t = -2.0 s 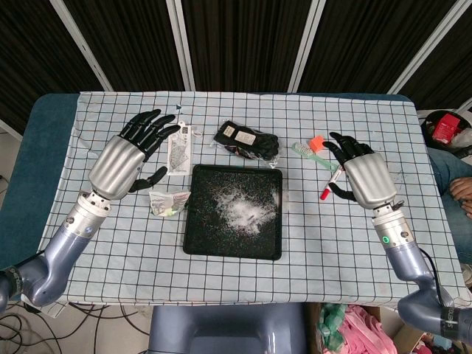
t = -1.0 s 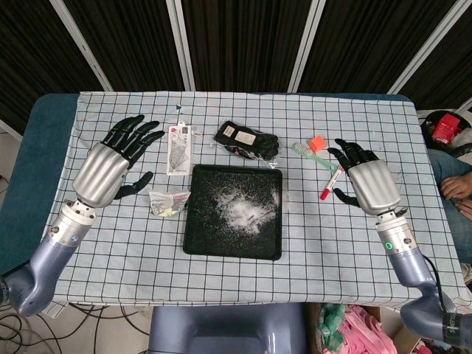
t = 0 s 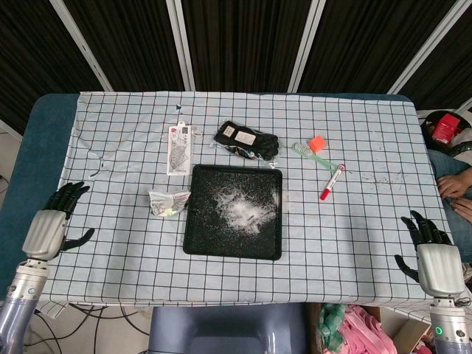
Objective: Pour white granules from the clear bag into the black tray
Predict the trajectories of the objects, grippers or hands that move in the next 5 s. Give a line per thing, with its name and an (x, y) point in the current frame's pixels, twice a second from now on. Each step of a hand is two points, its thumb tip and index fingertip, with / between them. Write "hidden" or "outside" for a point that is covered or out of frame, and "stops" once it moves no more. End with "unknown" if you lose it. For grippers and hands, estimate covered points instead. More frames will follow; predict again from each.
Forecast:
clear bag of white granules: (168, 203) (168, 203) (168, 203) (169, 201) (166, 199) (157, 195) (159, 187) (181, 179) (196, 179) (201, 182) (203, 182)
left robot hand: (93, 230)/(89, 187) (133, 226)/(128, 187) (162, 219)/(158, 181) (175, 215)/(174, 183) (172, 207)/(176, 184) (162, 202)/(165, 182) (160, 195)/(161, 174) (178, 188)/(185, 166) (189, 187)/(200, 166) (192, 189)/(205, 170) (195, 190)/(205, 169)

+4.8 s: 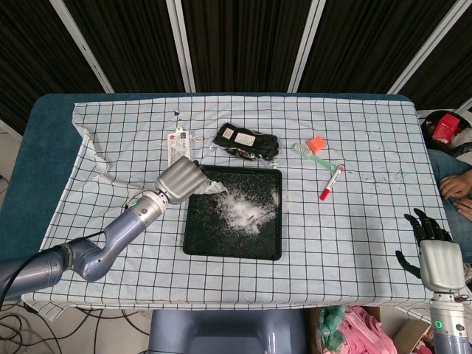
clear bag of white granules: (203, 185) (203, 177) (182, 177) (164, 185) (162, 192) (164, 192) (173, 192) (172, 198) stops
left robot hand: (195, 191)/(206, 173) (197, 187)/(203, 163) (182, 185)/(175, 165) (169, 193)/(158, 175) (165, 199)/(156, 182) (168, 199)/(161, 184) (176, 199)/(169, 184) (177, 204)/(176, 178) (168, 212)/(166, 177) (140, 211)/(133, 174) (86, 224)/(80, 183)

